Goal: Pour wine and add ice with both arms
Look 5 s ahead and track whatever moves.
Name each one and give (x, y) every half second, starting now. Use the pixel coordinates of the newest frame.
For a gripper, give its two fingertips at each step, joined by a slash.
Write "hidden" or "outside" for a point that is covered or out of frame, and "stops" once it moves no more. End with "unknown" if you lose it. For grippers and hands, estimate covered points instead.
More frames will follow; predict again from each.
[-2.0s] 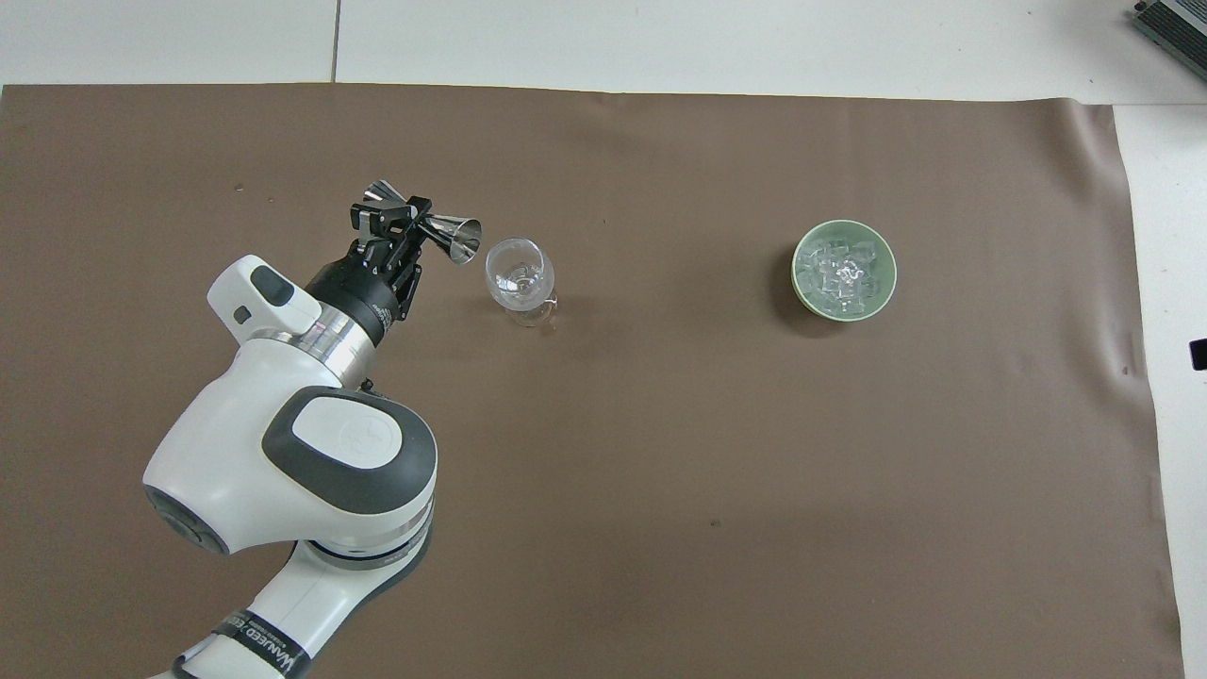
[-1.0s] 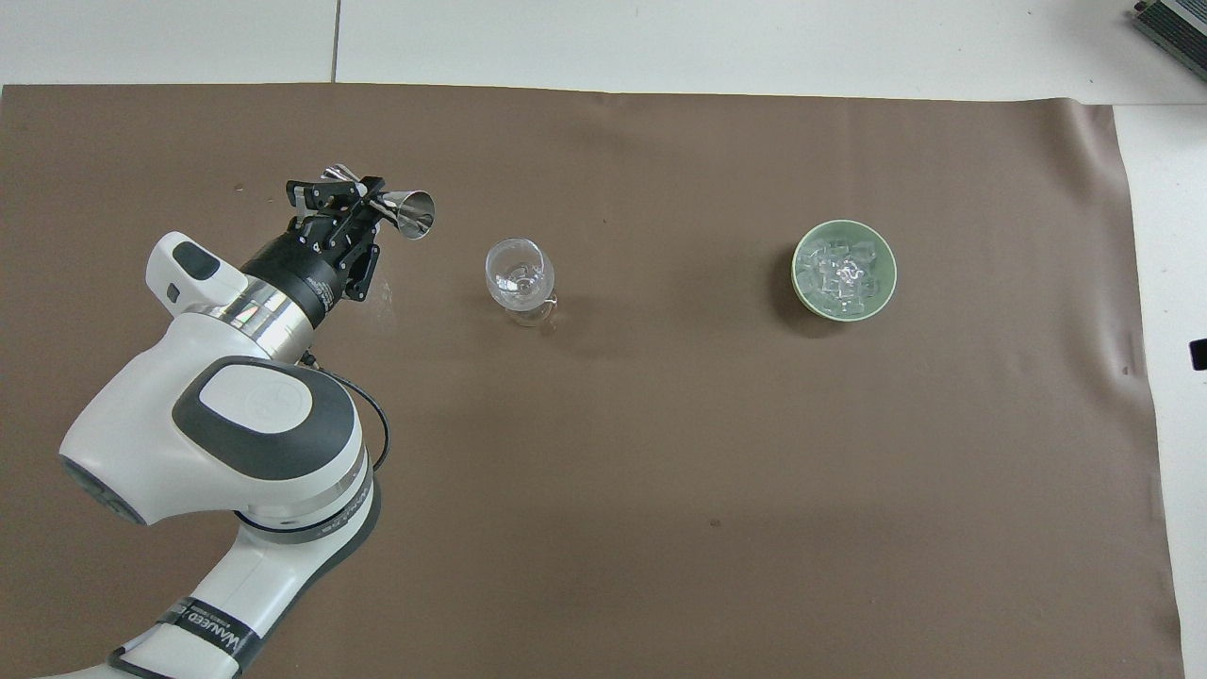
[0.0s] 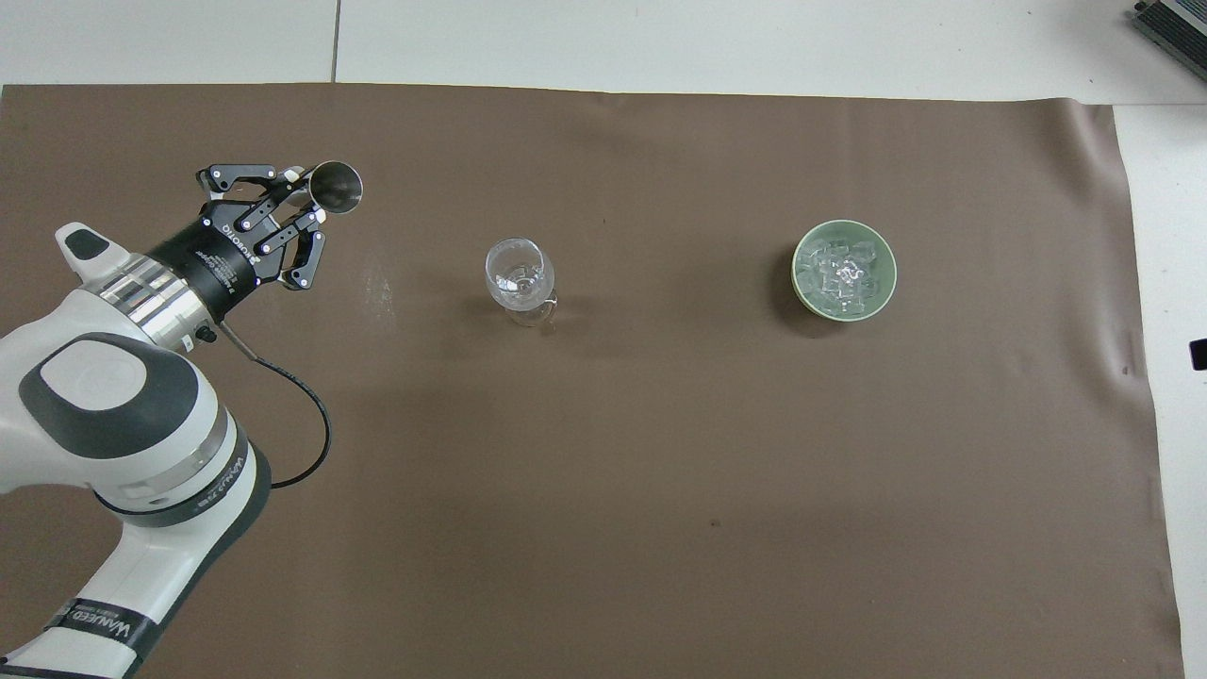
steel jigger: (323, 187) (320, 218) (309, 244) (270, 259) (258, 277) (266, 295) (266, 298) stops
robot's left gripper: (315, 168)/(328, 186) (318, 202)/(331, 219) (314, 235)/(327, 250) (277, 251)/(289, 265) (263, 268)/(274, 279) (276, 288)/(286, 299) (264, 291)/(274, 302) (270, 295)/(280, 306) stops
robot's right gripper: outside/(1204, 356) outside/(1204, 356) outside/(1204, 356) outside/(1190, 356) outside/(1113, 311) (1004, 289)/(921, 284) (938, 272)/(866, 267) (908, 263)/(839, 259) (902, 263)/(834, 260) (881, 264)/(824, 262) (871, 267)/(823, 266)

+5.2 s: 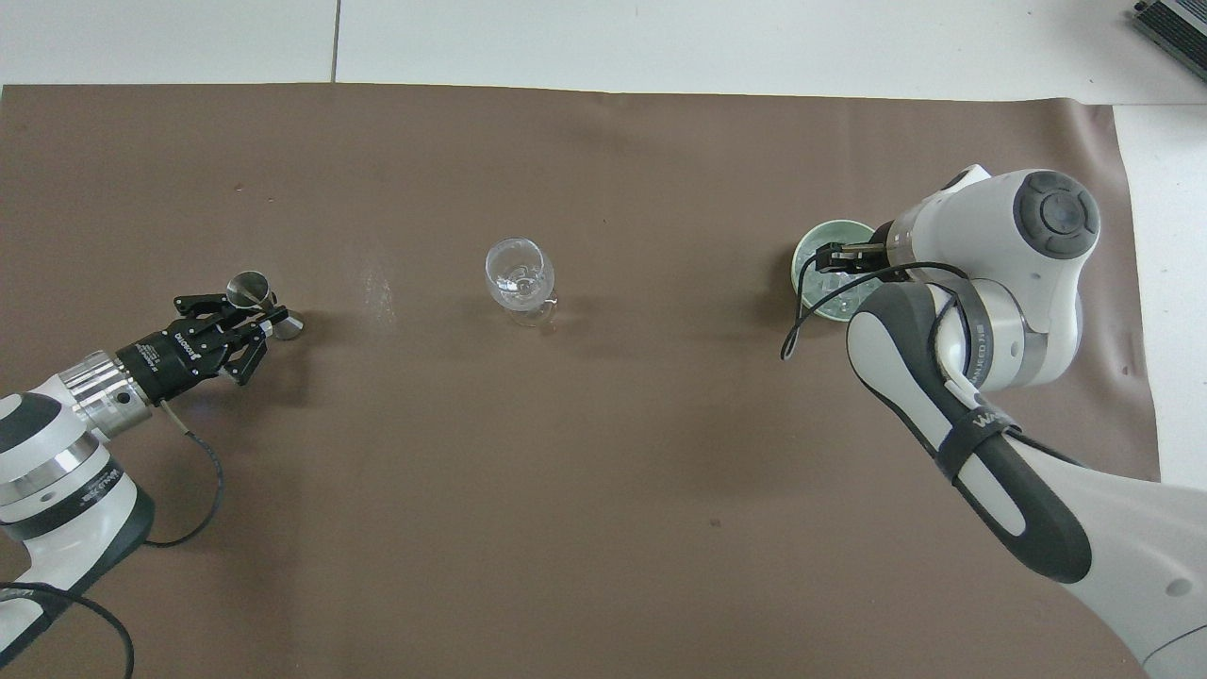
clear ice cube: hidden hidden hidden hidden hidden hidden (871, 236) (817, 220) (672, 235) hidden hidden
robot's left gripper: (271, 297)/(281, 308) (266, 296)/(277, 309) (261, 295)/(275, 310) (260, 293)/(278, 313) (251, 287)/(283, 324) (243, 285)/(283, 332) (206, 297)/(243, 352) (160, 283)/(190, 348) (107, 252)/(126, 328) (91, 207)/(93, 291) (122, 192)/(98, 272)
robot's right gripper: (869, 269)/(824, 267) (865, 269)/(829, 267) (863, 269)/(832, 268) (858, 268)/(836, 268) (858, 268)/(835, 268) (861, 263)/(838, 263) (887, 236)/(862, 235) (840, 207)/(814, 200) (689, 229)/(661, 217) (614, 229)/(583, 217) (569, 229)/(539, 217)

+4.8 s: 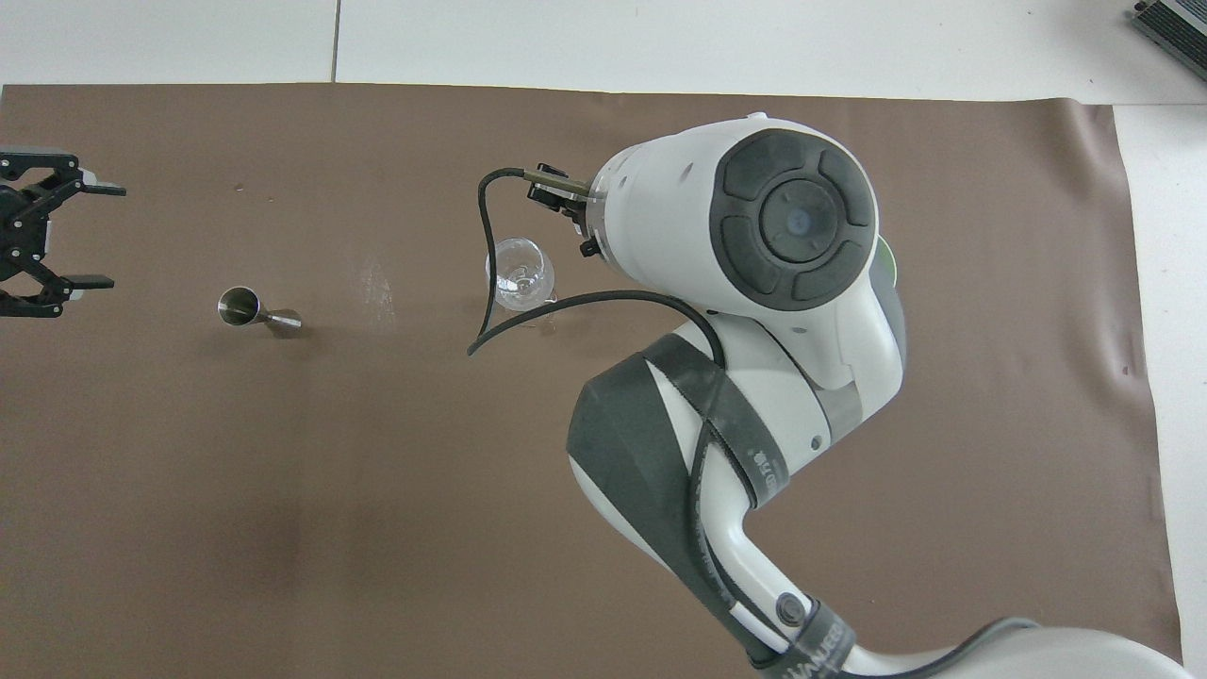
robot's left gripper: (115, 191)/(105, 276) (133, 201)/(89, 272) (144, 241)/(64, 281) (131, 284)/(33, 306) (176, 331)/(77, 337) (170, 336)/(70, 335) (130, 301)/(28, 294) (138, 303)/(37, 296) (148, 324)/(47, 315) stops
robot's right gripper: (605, 216)/(574, 204) (541, 245)/(511, 233) (540, 248)/(511, 237) (536, 253)/(508, 243) (527, 247)/(499, 236) (525, 246)/(497, 234) (528, 252)/(501, 241) (529, 253)/(501, 241) (532, 254)/(500, 240) (534, 256)/(501, 242) (563, 250)/(529, 236)

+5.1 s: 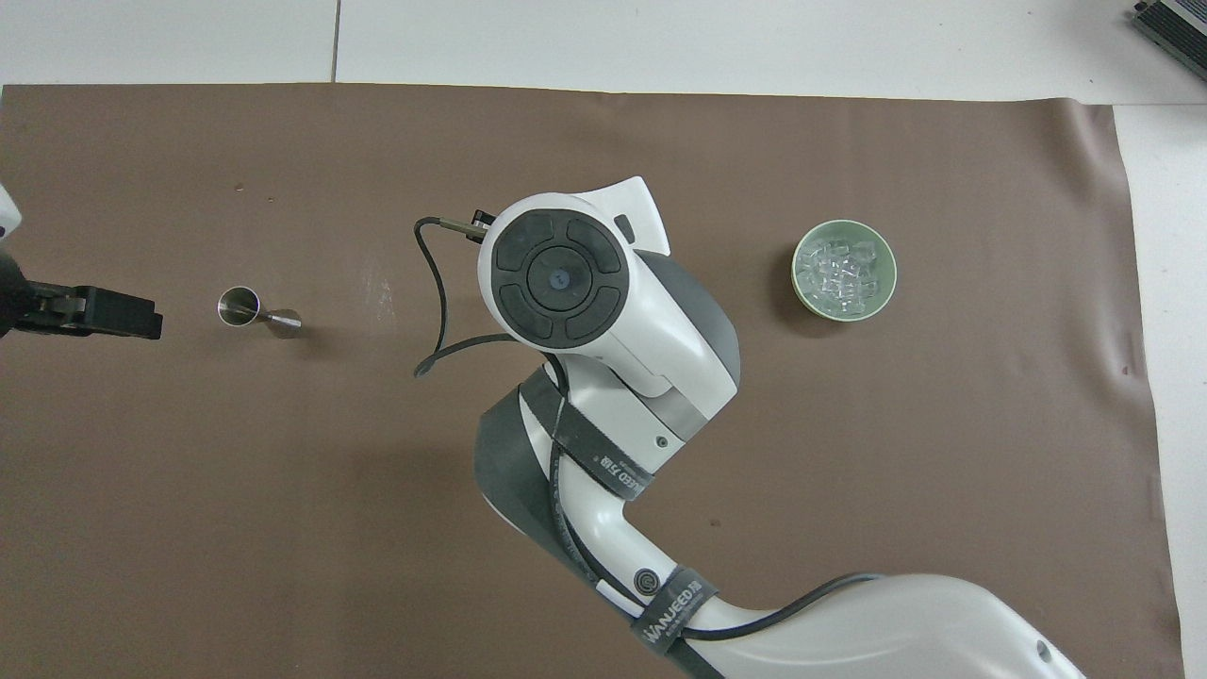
robot's left gripper: (147, 324)/(44, 320) (118, 321)/(9, 317) stops
robot's right gripper: (566, 246)/(531, 232) (696, 228)/(655, 221) (841, 232)/(797, 231) (973, 239)/(898, 238) (1108, 255)/(1005, 260) outside/(1170, 358) outside/(1148, 362) outside/(1143, 337) outside/(1149, 324) stops

